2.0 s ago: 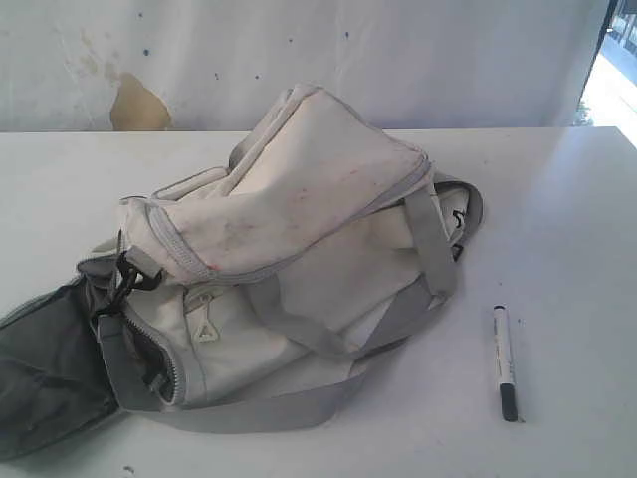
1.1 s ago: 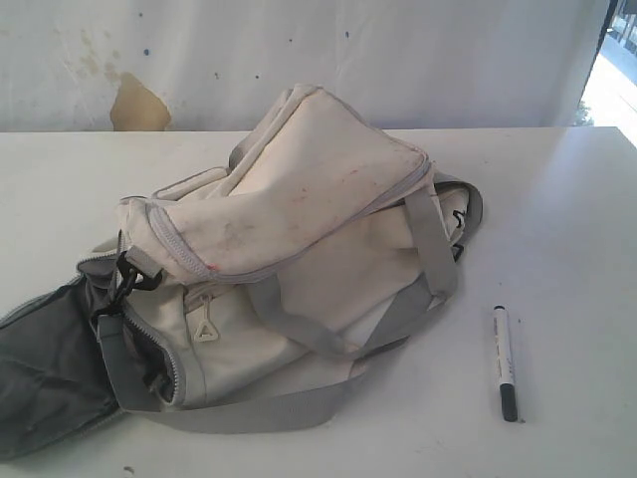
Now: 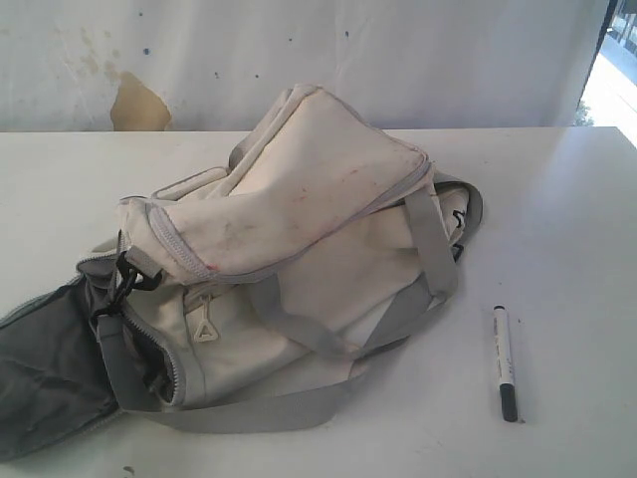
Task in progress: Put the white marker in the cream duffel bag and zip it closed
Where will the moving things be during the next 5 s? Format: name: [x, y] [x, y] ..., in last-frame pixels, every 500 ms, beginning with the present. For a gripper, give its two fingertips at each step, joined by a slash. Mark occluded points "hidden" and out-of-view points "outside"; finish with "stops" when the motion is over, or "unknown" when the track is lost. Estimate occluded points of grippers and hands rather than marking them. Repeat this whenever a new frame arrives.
cream duffel bag: [261, 277] [261, 277] [261, 277] [261, 277] [262, 277] [258, 273] [248, 281] [242, 286] stops
robot's left gripper: outside outside/[26, 190] [76, 208]/[131, 176] [110, 223]/[147, 190] [138, 225]/[158, 198] [141, 183]/[142, 181] [124, 183]/[125, 183] [118, 177]/[119, 176] stops
robot's right gripper: outside [519, 226]/[570, 249] [476, 191]/[524, 217] [466, 185]/[513, 211] [468, 183]/[515, 209] [462, 192]/[510, 214] [384, 176]/[428, 200] [235, 143]/[278, 177] [151, 126]/[180, 165] [149, 156]/[169, 185] [132, 154]/[151, 182]

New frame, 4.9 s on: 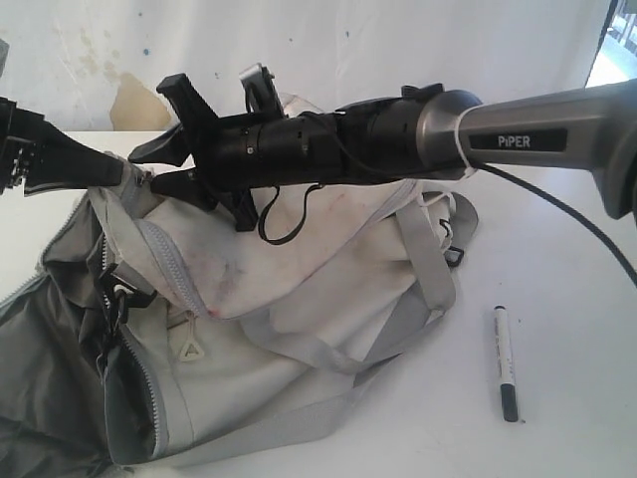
cream duffel bag: [239, 289] [238, 289] [238, 289] [238, 285] [239, 279] [240, 273] [240, 271] [242, 274] [244, 279] [245, 283] [246, 285]
robot's left gripper: [119, 177]/[120, 177] [119, 178]/[120, 177] [110, 180]/[111, 179] [105, 163]/[106, 162] [87, 148]/[88, 146] [81, 145]/[82, 143] [81, 140]/[81, 138] [60, 169]/[61, 167] [59, 191]/[60, 190] [57, 201]/[59, 199] [52, 217]/[53, 215]
robot's right gripper: [132, 154]/[151, 183] [142, 168]/[142, 170] [154, 166]/[155, 166] [149, 148]/[149, 148] [139, 155]/[139, 155] [168, 197]/[169, 197] [244, 233]/[245, 233] [344, 206]/[345, 206] [406, 150]/[407, 150] [429, 152]/[429, 152] [439, 151]/[440, 151]

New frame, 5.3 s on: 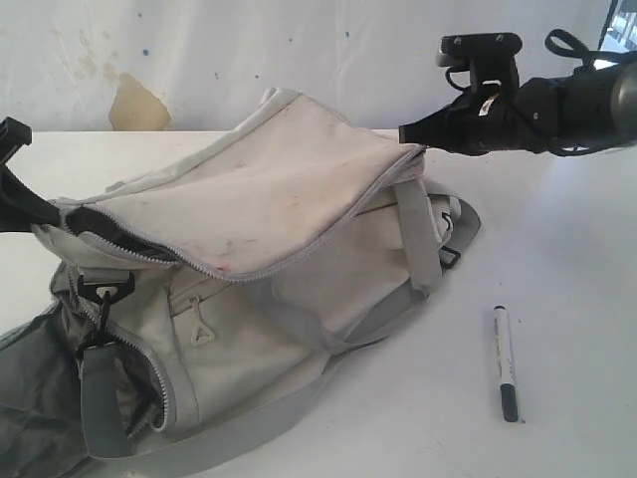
cream duffel bag: [246, 286] [245, 286] [245, 287] [245, 287] [245, 287] [245, 287] [245, 287] [245, 287] [241, 281] [231, 267] [230, 260]
robot's left gripper: [49, 222]/[50, 221] [42, 228]/[47, 225] [14, 242]/[66, 214] outside/[29, 194] [53, 192]/[96, 240] [175, 261]/[191, 336] [192, 287]/[203, 365] [212, 313]/[213, 318] [200, 200]/[203, 203] [140, 68]/[145, 68] [137, 22]/[142, 22]
robot's right gripper: [449, 131]/[450, 131] [435, 159]/[474, 164] [442, 188]/[478, 192] [461, 228]/[488, 230] [484, 275]/[512, 276] [494, 308]/[523, 310] [489, 289]/[517, 291] [489, 290]/[517, 292] [489, 290]/[517, 292] [490, 292]/[519, 295] [487, 305]/[531, 308]

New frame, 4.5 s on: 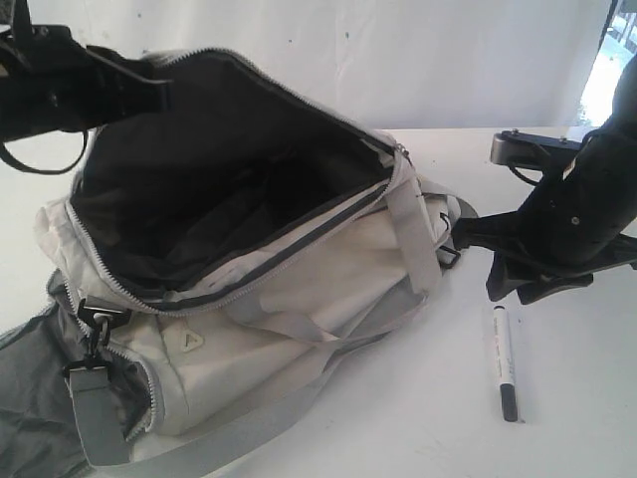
cream duffel bag: [231, 267] [230, 260] [229, 254] stops
white marker with black cap: [505, 363] [505, 363] [505, 363] [507, 365] [509, 366] [507, 364] [443, 307] [366, 232] [300, 193] [249, 193] [251, 199]
robot's left gripper: [140, 68]/[145, 68] [137, 22]/[142, 22] [137, 23]/[142, 23] [138, 25]/[142, 26] [138, 26]/[143, 26] [138, 25]/[143, 25] [138, 25]/[143, 25] [137, 25]/[142, 25] [137, 24]/[142, 24] [137, 24]/[142, 24] [134, 14]/[139, 15]
robot's right gripper: [490, 292]/[519, 295] [487, 305]/[531, 308] [484, 331]/[524, 335] [484, 336]/[514, 340] [494, 346]/[509, 348] [492, 345]/[507, 347] [438, 283]/[451, 287] [340, 195]/[350, 203] [295, 169]/[305, 178] [247, 175]/[257, 184] [236, 177]/[245, 185]

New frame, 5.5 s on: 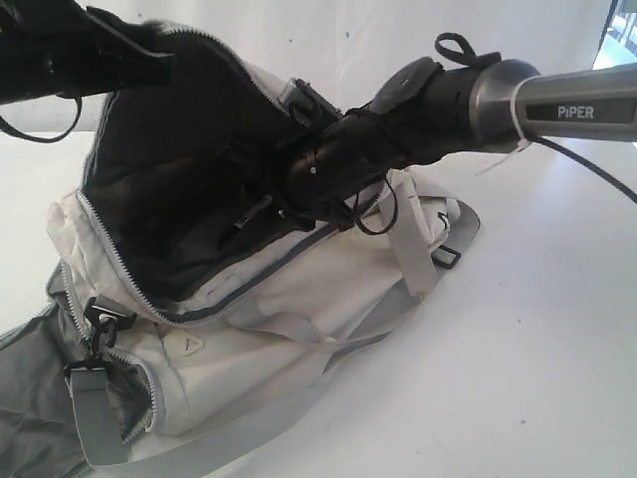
cream duffel bag: [229, 259] [242, 282] [243, 284] [244, 285] [244, 286] [243, 286] [248, 287] [256, 289] [253, 296] stops
robot's left gripper: [142, 48]/[147, 49] [134, 162]/[138, 164] [103, 202]/[174, 240] [121, 228]/[202, 232] [123, 222]/[204, 226] [125, 217]/[206, 219] [124, 215]/[206, 218] [135, 222]/[203, 224] [164, 223]/[229, 222] [182, 235]/[245, 227] [244, 222]/[305, 211]
robot's right gripper: [228, 212]/[261, 229] [367, 249]/[399, 253] [407, 201]/[437, 210] [420, 152]/[444, 166] [424, 185]/[444, 178] [404, 191]/[421, 182] [408, 180]/[409, 179] [443, 182]/[445, 182] [409, 195]/[411, 196] [390, 205]/[392, 206] [382, 205]/[415, 230]

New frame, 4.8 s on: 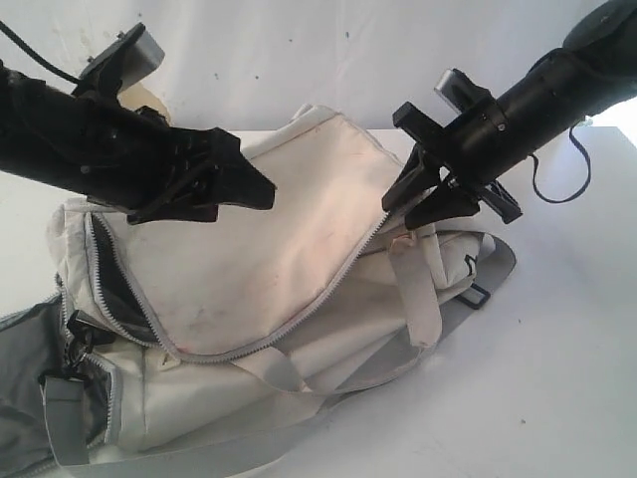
cream duffel bag: [252, 296] [253, 296] [254, 296] [254, 296] [254, 296] [254, 296] [254, 296] [256, 293] [265, 280] [273, 267] [275, 268]
robot's left gripper: [215, 208]/[275, 193] [294, 248]/[358, 239] [359, 251]/[422, 228] [296, 224]/[349, 204] [66, 236]/[150, 238] outside/[87, 215] [50, 234]/[126, 223] [95, 228]/[101, 227] [107, 129]/[112, 128] [119, 137]/[147, 131] [61, 126]/[125, 119]
robot's right gripper: [384, 205]/[408, 225] [427, 214]/[463, 227] [444, 186]/[480, 196] [429, 176]/[463, 186] [426, 163]/[458, 170] [418, 159]/[449, 167] [400, 161]/[430, 166] [402, 182]/[408, 183] [422, 184]/[426, 185] [433, 201]/[437, 203] [433, 201]/[438, 202]

